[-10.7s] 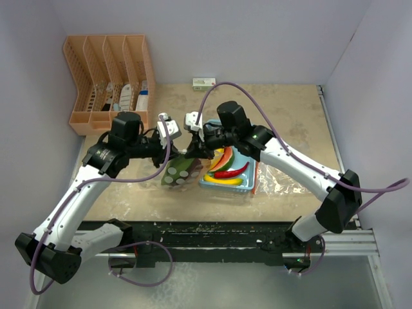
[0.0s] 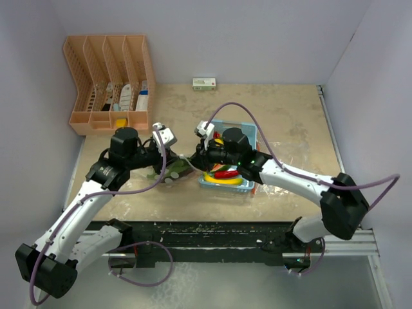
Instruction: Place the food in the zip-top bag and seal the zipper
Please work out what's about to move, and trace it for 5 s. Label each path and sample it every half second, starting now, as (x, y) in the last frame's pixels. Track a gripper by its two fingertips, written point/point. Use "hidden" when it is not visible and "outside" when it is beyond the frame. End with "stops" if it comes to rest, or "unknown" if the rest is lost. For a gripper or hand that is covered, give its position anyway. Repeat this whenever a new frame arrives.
robot's left gripper: (180, 157)/(180, 157) (180, 156)/(180, 156) (180, 155)/(180, 155) (180, 156)/(180, 156) (180, 154)/(180, 154) (177, 158)/(177, 158) (178, 163)/(178, 163) (174, 165)/(174, 165) (181, 159)/(181, 159) (182, 155)/(182, 155) (182, 155)/(182, 155)
robot's right gripper: (187, 162)/(188, 160) (194, 156)/(194, 155) (187, 155)/(188, 153) (182, 157)/(183, 156) (181, 152)/(181, 152) (173, 160)/(173, 160) (173, 171)/(173, 171) (167, 177)/(167, 177) (177, 188)/(180, 176) (194, 156)/(197, 152) (190, 150)/(194, 145)

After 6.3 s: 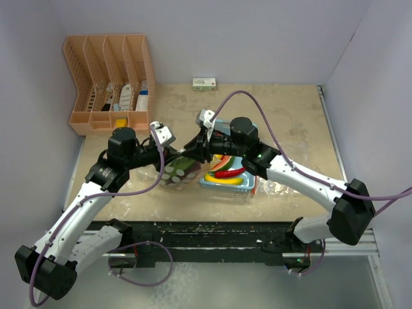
polka-dot zip-top bag with food: (180, 171) (181, 171) (181, 170) (182, 168) (183, 166) (184, 163) (178, 161) (171, 156) stops
robot's left gripper: (181, 154)/(181, 154) (181, 154)/(181, 154) (181, 154)/(181, 154) (180, 150)/(180, 150) (175, 146)/(175, 146) (173, 144)/(173, 144) (156, 140)/(156, 140) (161, 139)/(161, 139) stops
robot's right gripper: (182, 153)/(183, 148) (180, 151)/(182, 147) (181, 150)/(181, 150) (189, 147)/(189, 147) (197, 144)/(197, 144) (203, 139)/(203, 139) (228, 128)/(230, 126) (210, 142)/(217, 133) (203, 138)/(207, 128) (202, 136)/(202, 136) (202, 132)/(204, 127)

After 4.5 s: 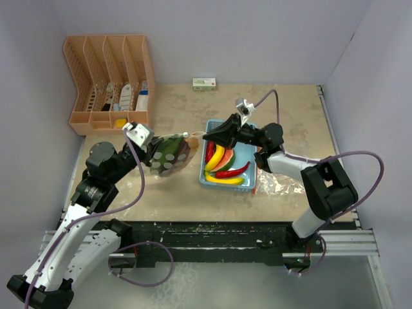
robot's left gripper: (163, 137)/(163, 137) (162, 137)/(162, 137) (160, 137)/(160, 137) (161, 135)/(161, 135) (160, 135)/(160, 135) (145, 126)/(168, 143) (144, 126)/(166, 144) (148, 126)/(170, 144) (169, 119)/(185, 142) (191, 122)/(196, 142) (196, 127)/(199, 148)
robot's right gripper: (202, 136)/(202, 136) (203, 131)/(204, 128) (202, 138)/(205, 125) (198, 143)/(198, 140) (197, 138)/(197, 138) (193, 115)/(193, 115) (197, 122)/(197, 122) (200, 125)/(200, 125) (200, 135)/(200, 135) (200, 138)/(200, 138) (200, 138)/(200, 138)

